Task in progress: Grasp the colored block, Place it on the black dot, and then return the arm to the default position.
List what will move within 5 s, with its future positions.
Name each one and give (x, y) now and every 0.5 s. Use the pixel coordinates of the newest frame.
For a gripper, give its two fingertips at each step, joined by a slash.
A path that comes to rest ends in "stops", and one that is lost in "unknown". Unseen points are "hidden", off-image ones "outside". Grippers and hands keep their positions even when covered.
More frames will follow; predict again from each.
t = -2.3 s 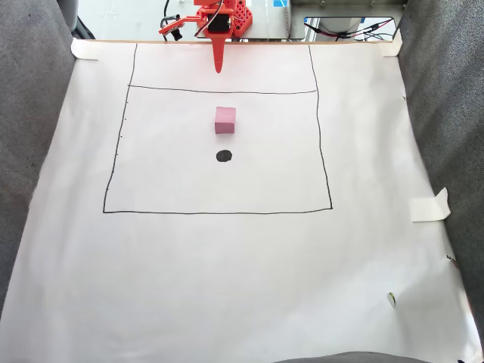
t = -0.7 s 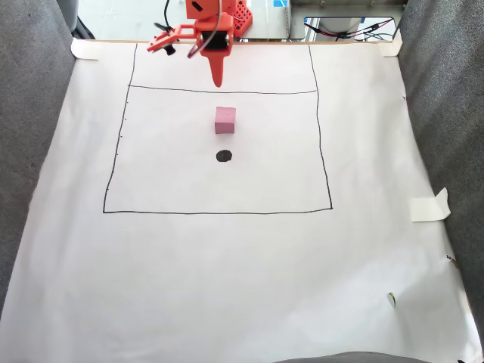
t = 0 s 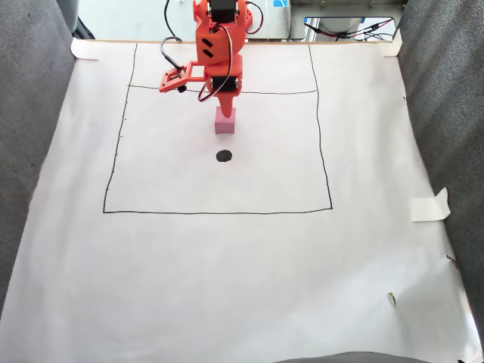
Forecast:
pink cube: (225, 120) (225, 120) (225, 120) (225, 120) (225, 120) (225, 120) (225, 118) (224, 119) (223, 127) (222, 134) (224, 140)
gripper: (229, 117)/(229, 117) (230, 113)/(230, 113) (227, 104)/(223, 124) (228, 99)/(225, 122) (227, 105)/(225, 129) (225, 108)/(223, 131) (223, 109)/(222, 117) (219, 109)/(217, 116) (221, 118)/(219, 125) (221, 130)/(219, 137) (225, 138)/(223, 145)

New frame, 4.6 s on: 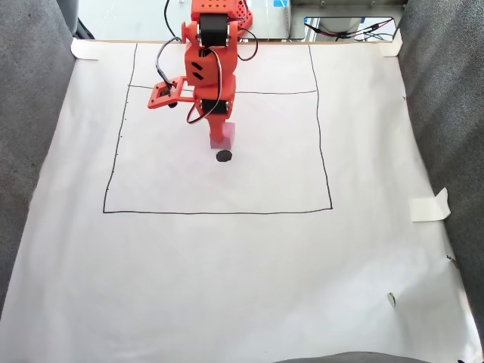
pink cube: (222, 135) (224, 142) (225, 147) stops
gripper: (221, 132)/(219, 139) (225, 138)/(223, 145) (222, 143)/(220, 150) (221, 145)/(219, 152) (221, 146)/(219, 153) (221, 144)/(219, 152) (221, 142)/(217, 158) (220, 127)/(213, 150) (212, 62)/(212, 62) (222, 43)/(222, 43) (225, 52)/(225, 52)

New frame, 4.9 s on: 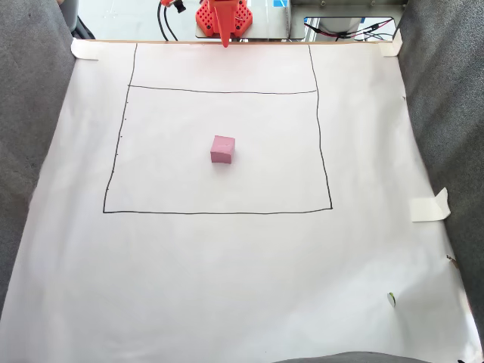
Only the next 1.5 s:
gripper: (224, 50)/(224, 50) (223, 65)/(223, 65) (222, 79)/(222, 79) (224, 78)/(224, 78)

